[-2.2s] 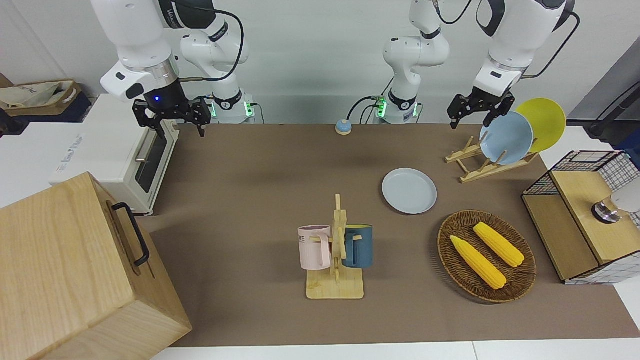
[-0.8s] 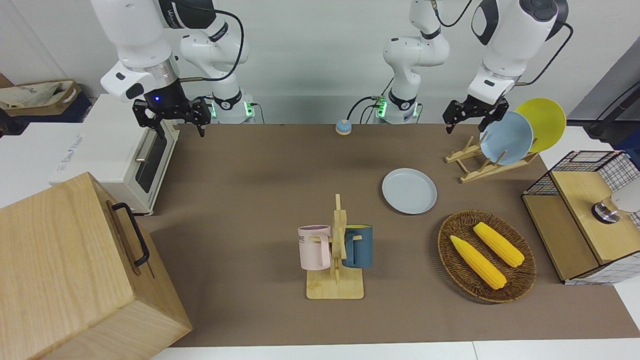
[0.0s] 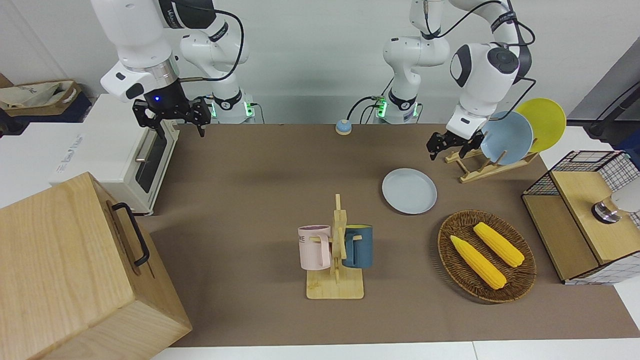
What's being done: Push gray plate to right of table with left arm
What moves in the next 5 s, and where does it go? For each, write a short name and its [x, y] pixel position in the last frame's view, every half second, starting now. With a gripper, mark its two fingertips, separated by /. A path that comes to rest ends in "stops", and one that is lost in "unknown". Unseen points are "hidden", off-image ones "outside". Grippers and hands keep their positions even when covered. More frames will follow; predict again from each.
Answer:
gray plate: [409, 191] [409, 191] [409, 191] [409, 191] [409, 191] [408, 189] [399, 188] [377, 188] [348, 187] [319, 186] [290, 184]
robot's left gripper: [432, 159]/[459, 157] [425, 170]/[450, 168] [418, 181]/[442, 180] [418, 183]/[441, 181] [421, 185]/[436, 184] [428, 185]/[429, 185] [425, 186]/[425, 186] [400, 186]/[400, 186] [370, 184]/[370, 184] [343, 183]/[343, 183] [314, 180]/[315, 180]

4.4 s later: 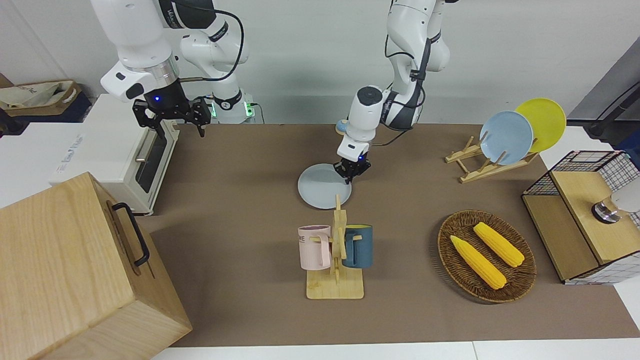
gray plate: [325, 186] [296, 184] [267, 183] [251, 182] stops
robot's left gripper: [347, 183]/[348, 183] [320, 180]/[320, 180] [292, 180]/[292, 180] [275, 179]/[275, 179] [265, 181]/[280, 179] [262, 180]/[286, 177] [275, 179]/[300, 175] [313, 179]/[337, 175] [360, 164]/[386, 161] [389, 157]/[416, 155] [426, 141]/[454, 141]

